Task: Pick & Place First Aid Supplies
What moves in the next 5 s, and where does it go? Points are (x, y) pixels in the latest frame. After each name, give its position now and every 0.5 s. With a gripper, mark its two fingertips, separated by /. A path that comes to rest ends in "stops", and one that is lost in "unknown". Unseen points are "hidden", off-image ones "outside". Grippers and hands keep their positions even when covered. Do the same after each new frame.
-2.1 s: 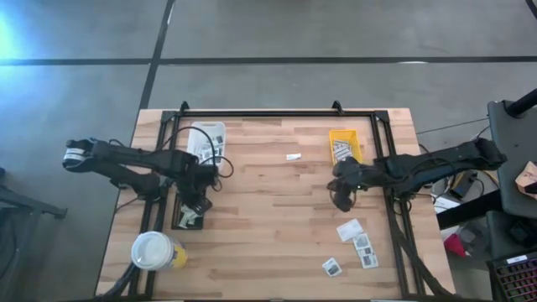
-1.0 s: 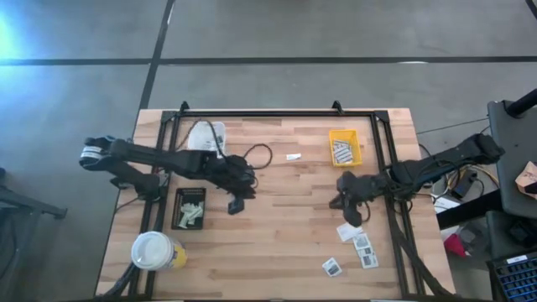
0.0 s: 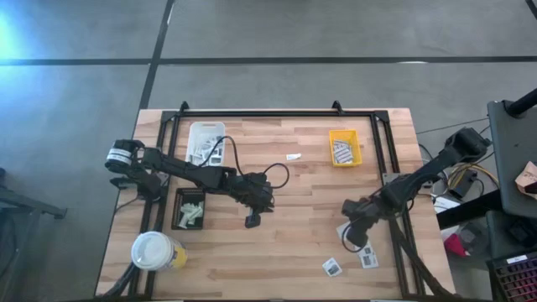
plain white gauze packet: (350, 230) (337, 229) (315, 220) (303, 213) (298, 211) (293, 209) (294, 207) (297, 206) (294, 206) stops
robot's left gripper: (273, 208)/(273, 211) (274, 208)/(274, 211) (275, 204)/(275, 207) (276, 204)/(276, 207) (280, 203)/(280, 206) (284, 204)/(284, 207) (285, 206)/(285, 206) (286, 209)/(286, 209) (283, 209)/(283, 209) stops
robot's right gripper: (351, 232)/(351, 232) (343, 232)/(343, 232) (320, 220)/(320, 220) (304, 211)/(304, 211) (295, 208)/(295, 208) (295, 208)/(295, 208) (304, 205)/(304, 204) (309, 205)/(309, 205) (311, 205)/(311, 205) (311, 204)/(311, 204) (314, 207)/(311, 201)

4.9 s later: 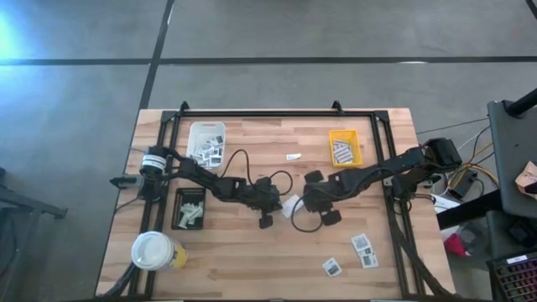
plain white gauze packet: (292, 206) (291, 206) (291, 206) (290, 206) (290, 206) (292, 206) (294, 202) (304, 181) (318, 153) (335, 140) (341, 145)
robot's left gripper: (280, 209)/(280, 209) (280, 209)/(280, 209) (280, 209)/(280, 209) (280, 210)/(280, 210) (282, 210)/(282, 210) (283, 209)/(283, 209) (284, 203)/(284, 203) (276, 190)/(276, 190) (272, 188)/(272, 188) stops
robot's right gripper: (312, 205)/(310, 200) (310, 209)/(306, 204) (306, 211)/(302, 206) (301, 206)/(298, 202) (298, 204)/(296, 201) (297, 204)/(297, 203) (300, 200)/(300, 200) (309, 186)/(309, 186) (322, 156)/(322, 156) (336, 140)/(336, 140) (343, 149)/(343, 149)

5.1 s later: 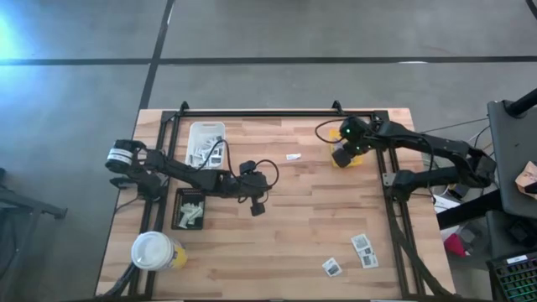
robot's right gripper: (345, 151)/(345, 151) (349, 151)/(349, 151) (349, 150)/(349, 150) (344, 149)/(347, 146) (337, 153)/(341, 149) (316, 162)/(318, 159) (304, 165)/(305, 159) (299, 164)/(298, 157) (297, 162)/(295, 157) (299, 160)/(298, 155) (300, 159)/(299, 156)

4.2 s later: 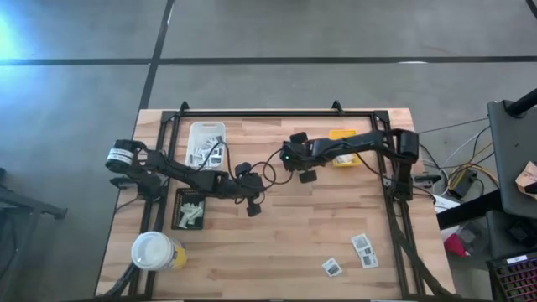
small wrapped bandage: hidden hidden hidden hidden hidden hidden (296, 214) (287, 211) (286, 210) stops
robot's left gripper: (266, 189)/(266, 189) (266, 189)/(266, 189) (266, 189)/(266, 189) (266, 189)/(266, 189) (265, 190)/(265, 190) (267, 198)/(267, 200) (276, 200)/(276, 208) (279, 201)/(278, 209) (280, 206)/(278, 213) (279, 209)/(277, 216) (279, 209)/(278, 212)
robot's right gripper: (298, 161)/(296, 155) (299, 160)/(298, 156) (300, 157)/(299, 156) (299, 157)/(299, 157) (302, 167)/(302, 167) (306, 200)/(306, 200) (302, 216)/(302, 216) (291, 213)/(291, 213) (289, 212)/(289, 212) (286, 209)/(286, 209) (286, 209)/(286, 209)

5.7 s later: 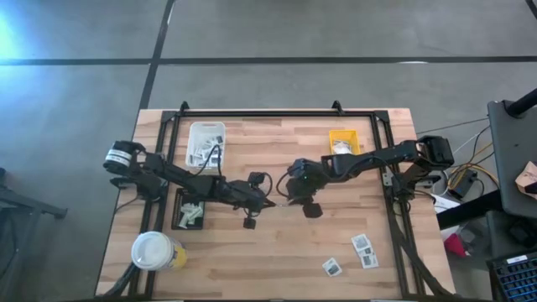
small wrapped bandage: (281, 205) (256, 204) hidden hidden hidden hidden hidden hidden hidden (189, 206) (189, 206)
robot's left gripper: (276, 206)/(276, 206) (256, 203)/(256, 203) (224, 202)/(224, 202) (200, 208)/(200, 208) (195, 208)/(195, 208) (190, 211)/(190, 211) (188, 208)/(191, 212) (191, 205)/(194, 210) (229, 198)/(229, 203) (259, 201)/(259, 207) (264, 204)/(264, 210)
robot's right gripper: (289, 206)/(287, 202) (301, 208)/(300, 204) (307, 213)/(306, 211) (308, 213)/(307, 211) (314, 215)/(314, 212) (319, 219)/(318, 216) (327, 225)/(327, 223) (335, 226)/(334, 225) (341, 230)/(341, 228) (357, 236)/(358, 235) (363, 244)/(364, 243)

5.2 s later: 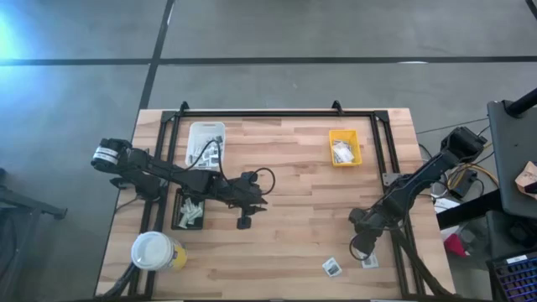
printed wipe packet: (362, 243) (354, 237) (343, 226) (328, 221) (310, 219) (301, 215) (294, 212) (288, 211) stops
robot's left gripper: (267, 204)/(266, 209) (269, 204)/(268, 209) (273, 199)/(273, 205) (278, 196)/(278, 202) (288, 198)/(287, 203) (290, 204)/(290, 208) (286, 202)/(288, 205) (281, 199)/(283, 202) (280, 198)/(282, 201) (280, 202)/(282, 204) (278, 206)/(280, 209)
robot's right gripper: (364, 243)/(365, 242) (356, 232)/(357, 231) (345, 223)/(346, 222) (334, 217)/(335, 216) (316, 218)/(316, 217) (305, 212)/(306, 211) (299, 208)/(299, 207) (294, 210)/(294, 209) (294, 211)/(294, 210) (290, 208)/(291, 207) (289, 206)/(289, 205)

